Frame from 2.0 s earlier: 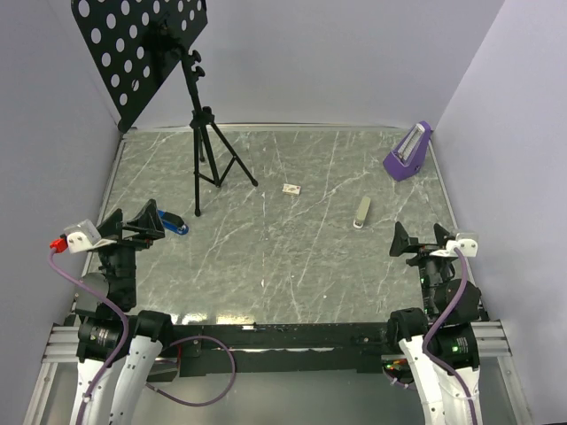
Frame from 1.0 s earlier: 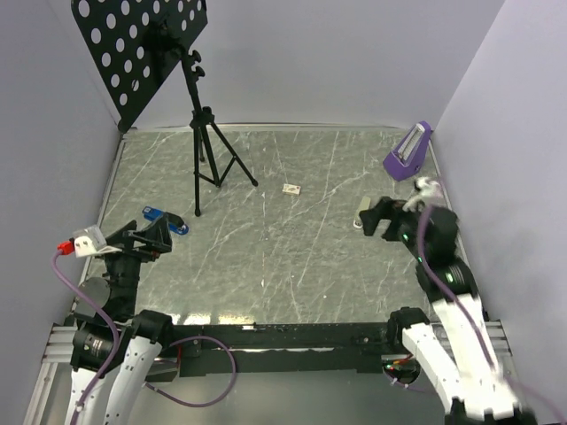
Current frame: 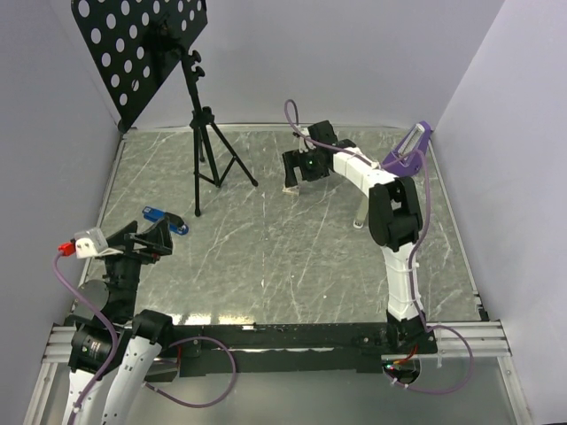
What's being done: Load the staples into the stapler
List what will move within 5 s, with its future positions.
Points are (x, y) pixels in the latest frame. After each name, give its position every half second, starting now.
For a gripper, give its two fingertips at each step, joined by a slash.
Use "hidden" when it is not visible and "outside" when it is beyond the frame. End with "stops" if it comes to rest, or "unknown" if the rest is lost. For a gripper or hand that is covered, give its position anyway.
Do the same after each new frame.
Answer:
white staple box sleeve: (291, 189) (291, 189) (291, 189) hidden hidden hidden hidden (293, 265) stops
robot's left gripper: (136, 221)/(165, 215) (140, 219)/(170, 214) (141, 218)/(171, 213) (143, 218)/(173, 213) (149, 217)/(179, 213) (160, 216)/(190, 214) (182, 218)/(209, 218) (190, 221)/(216, 222) (188, 223)/(214, 222) (189, 223)/(215, 223) (208, 230)/(231, 228)
robot's right gripper: (286, 186)/(307, 180) (278, 196)/(297, 188) (277, 199)/(296, 188) (284, 197)/(293, 191) (291, 216)/(298, 211) (297, 259)/(303, 253) (294, 274)/(303, 264) (291, 270)/(314, 257) (295, 269)/(313, 271) (294, 266)/(307, 270) (294, 266)/(305, 270)

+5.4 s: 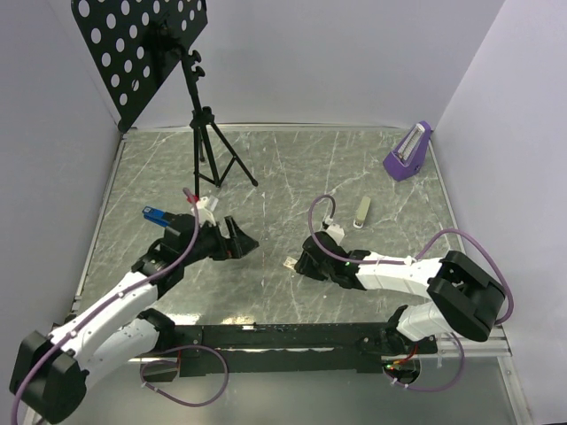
robot's left gripper: (236, 244)/(257, 243) (252, 256)/(274, 256) (267, 258)/(283, 257) (267, 256)/(282, 254) (265, 255)/(281, 252) (265, 255)/(280, 253) (267, 257)/(279, 255) (277, 261)/(286, 260) stops

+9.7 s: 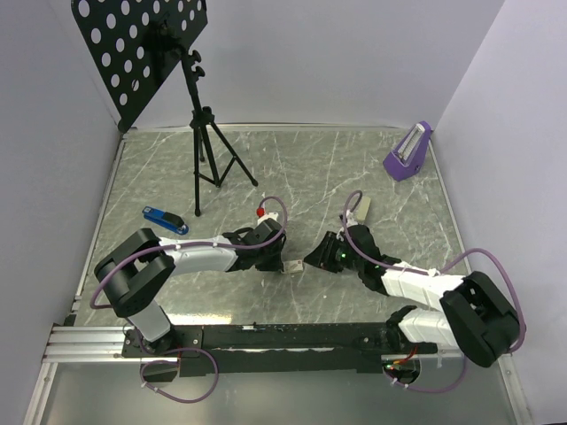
white staple box sleeve: (293, 267) (293, 267) (293, 267) (294, 267) (298, 265) (302, 264) (308, 262) (314, 261) stops
robot's left gripper: (281, 266)/(281, 266) (281, 266)/(281, 266) (281, 266)/(281, 266) (280, 267)/(280, 267) (283, 265)/(283, 265) (282, 265)/(282, 265) (280, 266)/(280, 266) (278, 266)/(280, 266) (267, 258)/(282, 257) (210, 256)/(238, 243) (158, 252)/(178, 228)
robot's right gripper: (305, 259)/(309, 260) (300, 263)/(306, 265) (298, 265)/(301, 266) (300, 266)/(300, 266) (305, 263)/(305, 263) (310, 262)/(310, 262) (316, 259)/(316, 259) (323, 258)/(323, 258) (324, 255)/(334, 259) (325, 252)/(346, 259) (325, 254)/(346, 256)

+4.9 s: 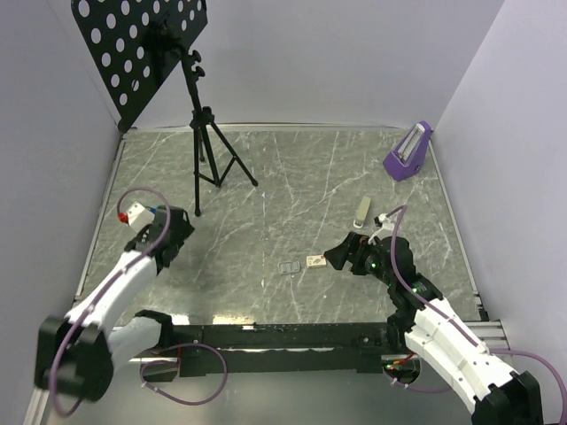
blue stapler: (166, 220) (166, 221) (169, 225) (207, 244) (220, 247) (234, 234) (233, 233) (232, 233) (235, 239) (244, 242) (262, 233)
robot's left gripper: (161, 253)/(182, 229) (160, 226)/(178, 205) (175, 229)/(180, 224) (214, 252)/(221, 246) (232, 255)/(250, 238) (253, 236)/(276, 221) (228, 213)/(257, 220) (231, 217)/(252, 233) (243, 223)/(251, 229) (250, 226)/(256, 231) (261, 220)/(266, 227)
robot's right gripper: (325, 253)/(346, 256) (319, 251)/(339, 251) (318, 250)/(338, 249) (319, 251)/(340, 248) (322, 249)/(342, 246) (324, 250)/(345, 247) (319, 256)/(336, 242) (315, 261)/(329, 242) (314, 261)/(328, 242) (313, 258)/(328, 243) (295, 245)/(306, 228)

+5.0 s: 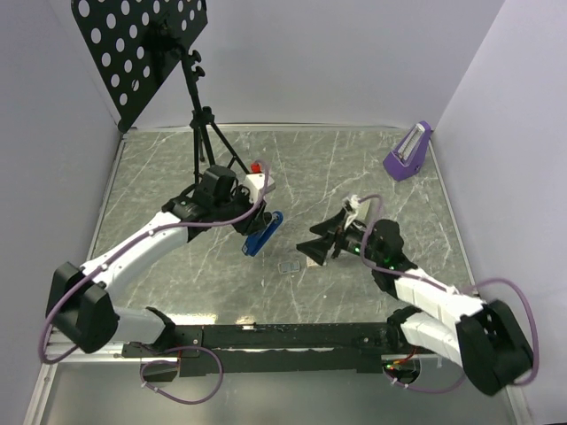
blue stapler: (262, 233) (268, 237) (269, 238) (274, 231) (288, 224) (297, 220) (301, 224) (300, 229) stops
robot's left gripper: (261, 220)/(265, 226) (267, 228)/(270, 236) (267, 228)/(270, 236) (264, 220)/(268, 228) (245, 213)/(252, 219) (228, 220)/(241, 224) (260, 185)/(282, 210) (284, 199)/(304, 219) (294, 206)/(309, 223) (297, 214)/(302, 221) (298, 214)/(303, 221)
robot's right gripper: (297, 245)/(309, 229) (280, 241)/(287, 221) (277, 234)/(279, 228) (281, 225)/(283, 222) (306, 216)/(308, 214) (315, 207)/(316, 206) (311, 217)/(312, 217) (309, 220)/(309, 220) (308, 221)/(308, 221) (307, 220)/(307, 220) (306, 215)/(308, 214)

